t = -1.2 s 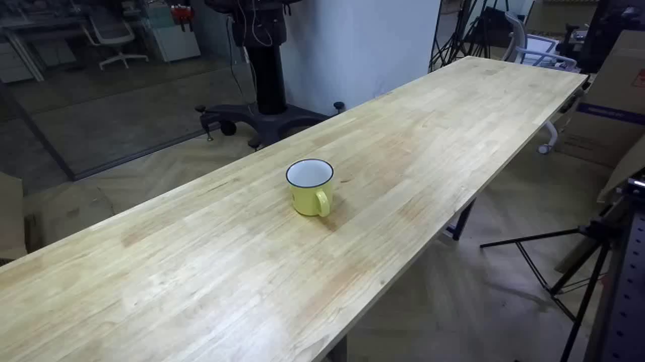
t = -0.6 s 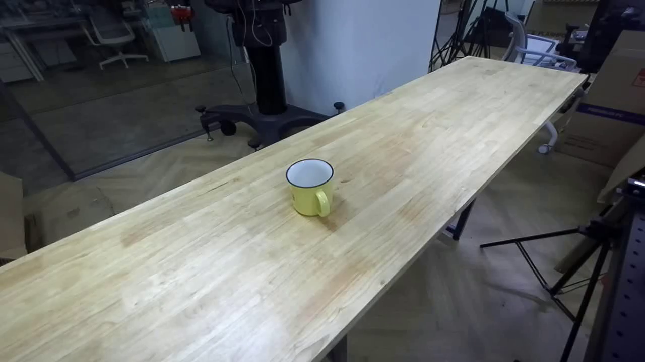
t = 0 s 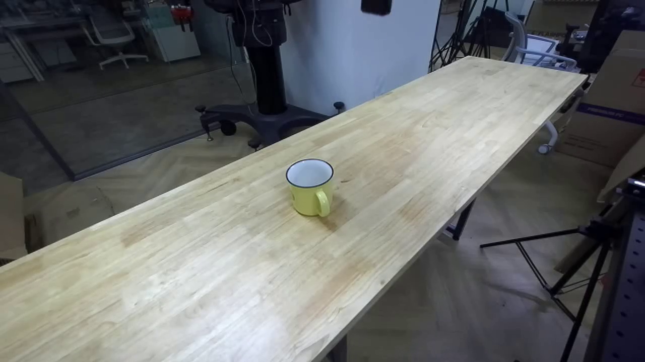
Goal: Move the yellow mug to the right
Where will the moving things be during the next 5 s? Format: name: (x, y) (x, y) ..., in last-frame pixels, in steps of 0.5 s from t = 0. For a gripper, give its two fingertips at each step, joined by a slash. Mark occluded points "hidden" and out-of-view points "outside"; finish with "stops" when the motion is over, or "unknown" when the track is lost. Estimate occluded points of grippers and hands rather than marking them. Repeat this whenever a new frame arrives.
gripper: outside/(373, 8) (365, 83)/(333, 110) (345, 91)/(317, 122) (358, 99)/(326, 133) (361, 149)/(326, 183) (349, 165)/(314, 196) (332, 157)/(293, 178) (346, 145)/(309, 162) (350, 162)/(315, 179) (339, 174)/(321, 182) (329, 176)/(324, 178)

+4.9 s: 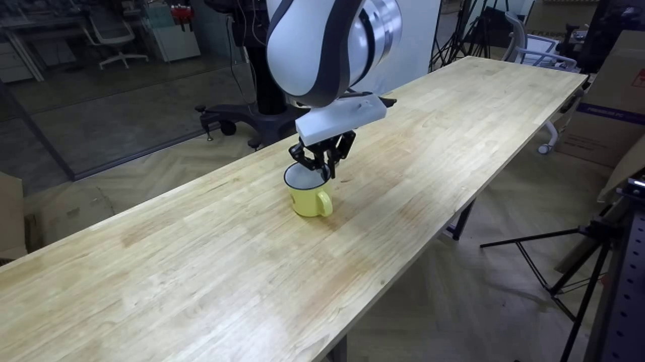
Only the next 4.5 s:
yellow mug: (308, 188) (307, 188) (319, 176) (331, 163) (341, 153) (344, 150) stops
gripper: (331, 176)/(325, 179) (329, 176)/(324, 178) (334, 172)/(329, 173) (350, 155)/(346, 157) (364, 146)/(359, 146) (365, 145)/(361, 146) (366, 145)/(361, 145) (366, 145)/(361, 145) (366, 145)/(361, 145) (373, 145)/(357, 146)

